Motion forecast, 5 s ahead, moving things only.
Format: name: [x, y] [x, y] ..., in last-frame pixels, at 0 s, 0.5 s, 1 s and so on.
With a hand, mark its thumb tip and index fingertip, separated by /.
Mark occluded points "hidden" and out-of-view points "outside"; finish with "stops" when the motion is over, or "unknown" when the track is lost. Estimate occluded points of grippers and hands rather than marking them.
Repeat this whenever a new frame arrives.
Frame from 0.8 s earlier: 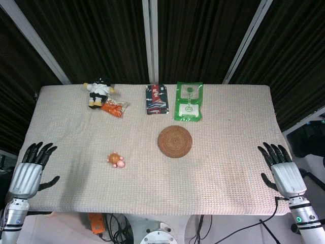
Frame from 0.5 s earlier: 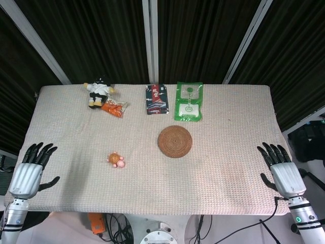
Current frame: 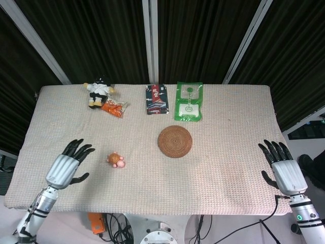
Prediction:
left robot hand: [88, 174]/[94, 149] [118, 169]/[127, 151] [118, 164]/[124, 152] [118, 164]/[121, 155] [119, 163]/[121, 155] [114, 163]/[123, 144] [115, 163]/[121, 148] [116, 163]/[119, 152] [116, 164]/[121, 150] [115, 164]/[121, 149] [116, 162]/[119, 152]
right robot hand: [263, 171]/[259, 144] [267, 171]/[264, 144] stops

